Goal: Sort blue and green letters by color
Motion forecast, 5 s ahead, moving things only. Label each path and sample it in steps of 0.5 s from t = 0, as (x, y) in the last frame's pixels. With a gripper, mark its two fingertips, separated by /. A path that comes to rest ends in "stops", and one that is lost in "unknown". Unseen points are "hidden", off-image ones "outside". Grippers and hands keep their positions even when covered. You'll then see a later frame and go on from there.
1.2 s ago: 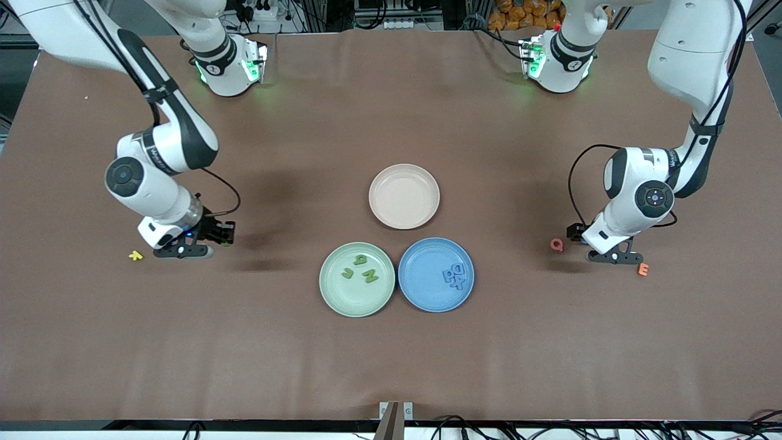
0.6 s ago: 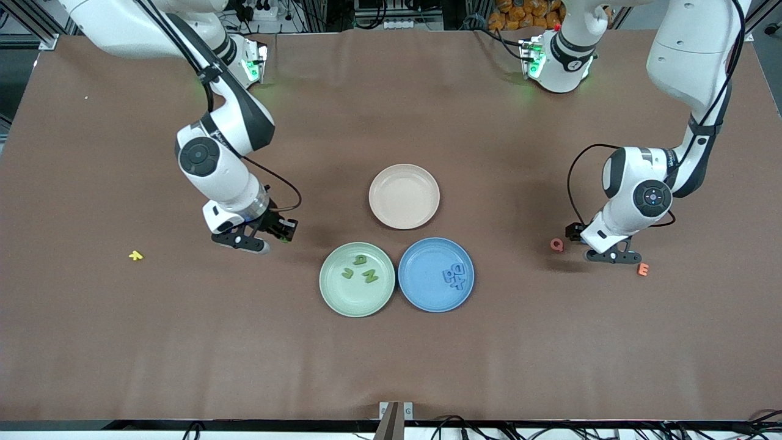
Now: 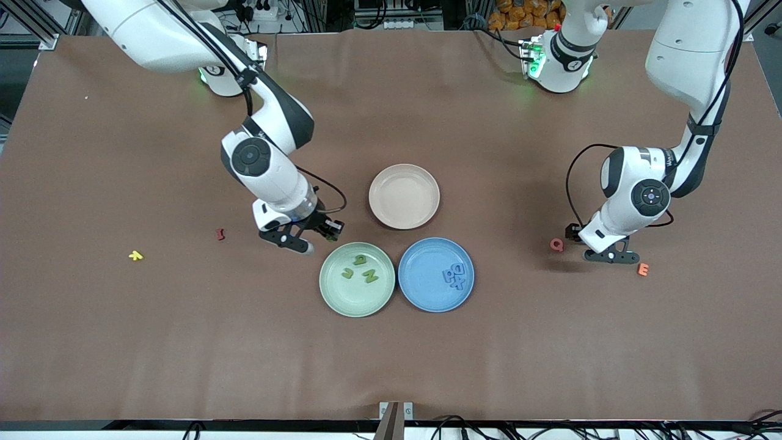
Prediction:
robot's left gripper: (575, 239)/(597, 241) (580, 240)/(594, 241) (580, 242)/(594, 243) (568, 243)/(583, 244) (518, 242)/(533, 241) (476, 242)/(491, 240) (458, 252)/(472, 249) (453, 257)/(467, 254) (450, 263)/(465, 260) (448, 265)/(470, 260) (446, 269)/(480, 261)
robot's right gripper: (327, 234)/(335, 237) (345, 244)/(354, 247) (340, 263)/(349, 266) (343, 268)/(352, 271) (351, 266)/(360, 268) (348, 265)/(365, 271) (316, 267)/(349, 275) (288, 265)/(325, 272) (255, 259)/(296, 265) (226, 247)/(271, 248) (159, 260)/(206, 258)

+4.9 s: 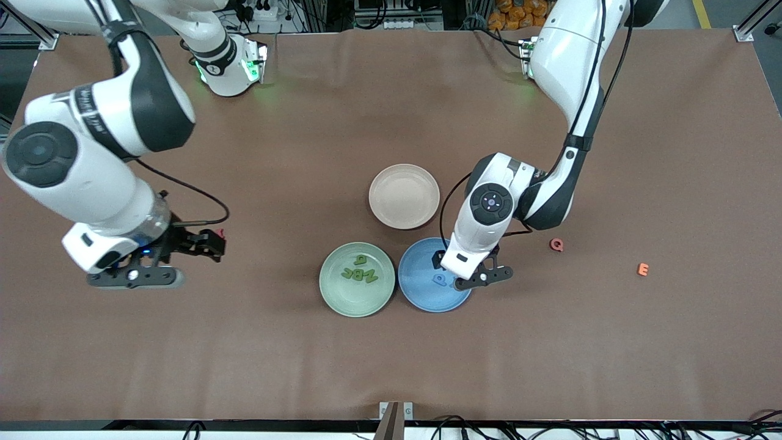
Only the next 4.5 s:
robot's left gripper: (444, 267)/(477, 259) (490, 287)/(525, 279) (550, 295)/(586, 291) (567, 293)/(604, 291) (595, 277)/(635, 275) (651, 213)/(699, 211) (687, 163)/(738, 161) (687, 134)/(740, 133) (677, 135)/(730, 134) (674, 139)/(726, 139)
robot's right gripper: (169, 259)/(216, 257) (116, 260)/(164, 260) (79, 263)/(127, 266) (21, 247)/(74, 247) (3, 232)/(57, 232) (1, 212)/(57, 212) (17, 198)/(71, 197) (26, 186)/(79, 182) (34, 175)/(86, 170) (46, 174)/(97, 168)

